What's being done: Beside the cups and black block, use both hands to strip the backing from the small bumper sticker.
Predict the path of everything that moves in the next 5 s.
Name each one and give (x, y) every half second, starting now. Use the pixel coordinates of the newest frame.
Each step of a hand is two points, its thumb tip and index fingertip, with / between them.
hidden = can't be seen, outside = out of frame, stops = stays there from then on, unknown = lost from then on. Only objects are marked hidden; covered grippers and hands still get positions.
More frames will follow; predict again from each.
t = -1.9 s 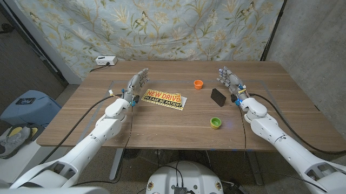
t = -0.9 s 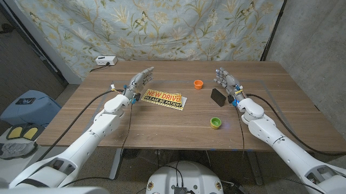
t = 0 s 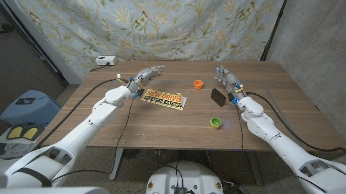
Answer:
left robot hand: (162, 69)/(165, 66) (166, 71)/(171, 68) (171, 73)/(177, 71) (174, 77)/(180, 74) (173, 81)/(180, 77) (174, 82)/(180, 78) (176, 83)/(183, 80) (177, 86)/(184, 83) (177, 88)/(185, 87) (179, 90)/(186, 89) (179, 92)/(186, 92)
right robot hand: (217, 68)/(222, 66) (218, 67)/(222, 65) (219, 67)/(223, 65) (221, 68)/(225, 66) (221, 68)/(226, 66) (223, 68)/(228, 66) (225, 67)/(230, 65) (227, 66)/(233, 64) stops

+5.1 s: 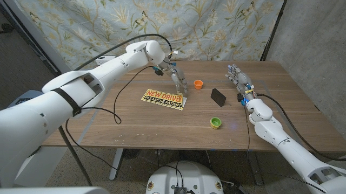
right robot hand: (229, 66)/(234, 65) (230, 68)/(235, 66) (230, 69)/(235, 67) (231, 70)/(236, 69) (231, 72)/(236, 70) (231, 73)/(236, 72) (231, 74)/(236, 73) (231, 75)/(236, 73) (231, 73)/(235, 72) (231, 72)/(235, 70) (230, 71)/(234, 69)

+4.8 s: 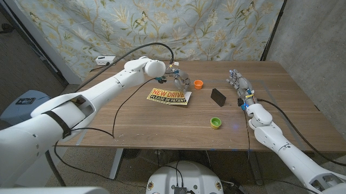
yellow bumper sticker: (167, 97) (170, 96) (173, 95) (177, 93) (181, 91) (185, 90) (187, 88) (189, 88) stops
white backing paper: (170, 97) (173, 96) (176, 95) (179, 93) (184, 91) (187, 89) (190, 88) (191, 87) stops
left robot hand: (182, 91)/(185, 93) (183, 89)/(187, 91) (186, 87)/(189, 89) (188, 85)/(191, 87) (192, 82)/(195, 84) (194, 80)/(197, 81) (195, 78)/(198, 78) (196, 76)/(199, 76) stops
right robot hand: (230, 71)/(235, 70) (229, 70)/(233, 68) (225, 67)/(230, 66) (221, 65)/(226, 63) (218, 63)/(222, 62) (215, 62)/(218, 61) (212, 63)/(216, 61) (211, 64)/(213, 62) (210, 67)/(211, 63) (210, 69)/(209, 65) (208, 71)/(205, 65)

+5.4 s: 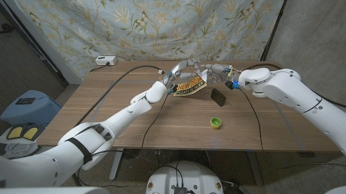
right robot hand: (206, 72)/(201, 66) (205, 72)/(199, 68) (204, 73)/(198, 70) (203, 73)/(197, 71) (202, 74)/(197, 72) (202, 75)/(198, 73) (203, 75)/(200, 74) (204, 76)/(202, 75) (206, 77)/(204, 77) (208, 78)/(207, 78) (210, 79)/(209, 78)

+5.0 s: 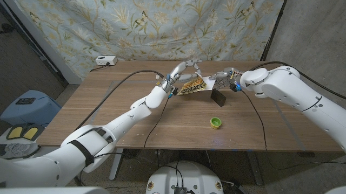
white backing paper: (198, 85) (200, 85) (201, 85) (203, 85) (205, 85) (206, 85) (207, 85) (208, 84) stops
left robot hand: (198, 75)/(200, 74) (196, 75)/(198, 73) (194, 75)/(195, 73) (192, 75)/(194, 73) (191, 75)/(193, 73) (189, 75)/(192, 73) (187, 75)/(189, 73) (185, 74)/(187, 72) (183, 74)/(185, 72) (181, 74)/(183, 72) (178, 74)/(180, 72)
right robot hand: (210, 79)/(209, 78) (212, 79)/(210, 78) (214, 79)/(212, 78) (216, 79)/(215, 79) (219, 79)/(217, 78) (221, 78)/(219, 78) (222, 78)/(221, 77) (224, 77)/(222, 76) (225, 76)/(224, 76) stops

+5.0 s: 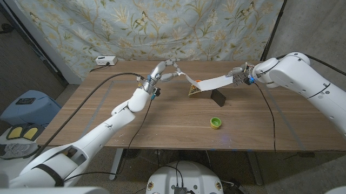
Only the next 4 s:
yellow bumper sticker: (193, 84) (190, 83) (185, 82) (181, 82) (177, 81) (173, 81) (171, 82) (168, 81) (168, 81)
left robot hand: (178, 74)/(180, 72) (175, 73)/(177, 71) (171, 73)/(173, 71) (166, 72)/(168, 70) (162, 72)/(164, 70) (159, 72)/(161, 70) (157, 72)/(159, 70) stops

